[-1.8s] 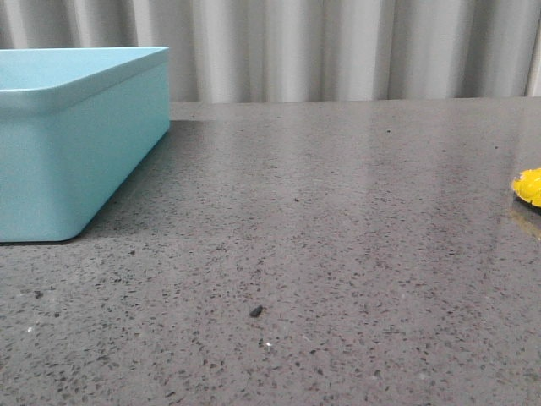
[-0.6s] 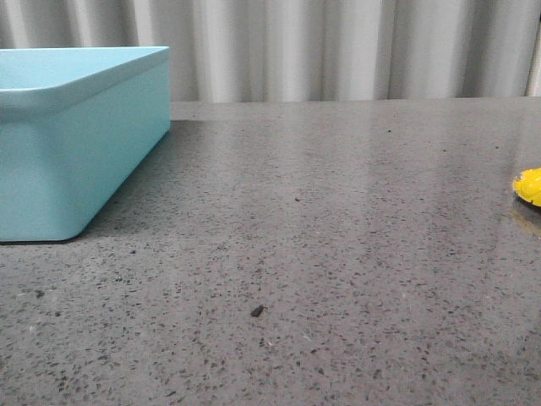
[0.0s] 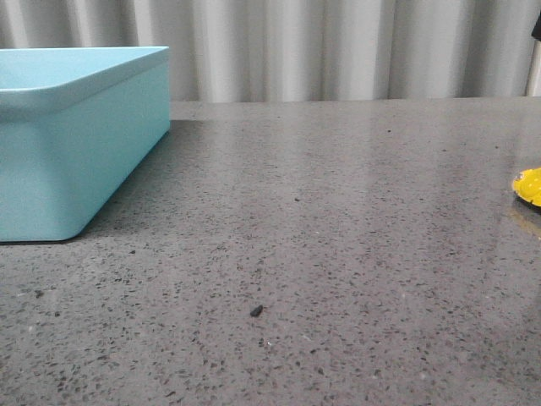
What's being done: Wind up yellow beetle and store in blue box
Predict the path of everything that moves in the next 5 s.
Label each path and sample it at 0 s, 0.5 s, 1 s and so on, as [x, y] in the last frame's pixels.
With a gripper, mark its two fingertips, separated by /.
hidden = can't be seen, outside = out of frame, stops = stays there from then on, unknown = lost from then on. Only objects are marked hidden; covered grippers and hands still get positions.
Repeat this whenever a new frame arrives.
yellow toy beetle car: [527, 188] [527, 188] [527, 188] [528, 187] [531, 187] hidden [513, 187] [325, 193] [203, 196] [192, 197] [192, 197]
robot's left gripper: outside outside outside outside outside outside outside outside [85, 42]/[101, 55] [201, 138]/[198, 173] [221, 183]/[215, 222]

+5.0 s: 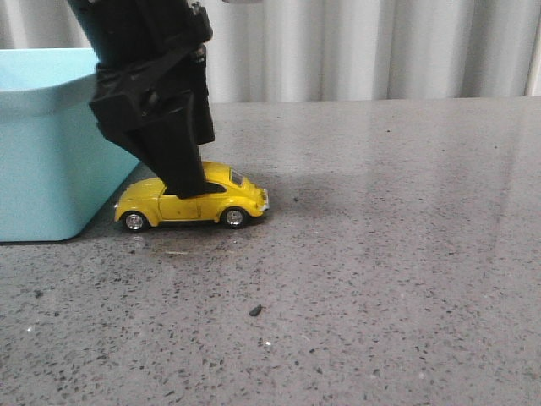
yellow toy beetle car: [192, 197] [203, 191] [222, 108] hidden hidden hidden hidden hidden hidden hidden hidden
robot's left gripper: [221, 183]/[215, 222] [233, 211]/[229, 249] [243, 201]/[242, 222] outside [13, 144]/[39, 149] [8, 145]/[50, 152] outside outside stops

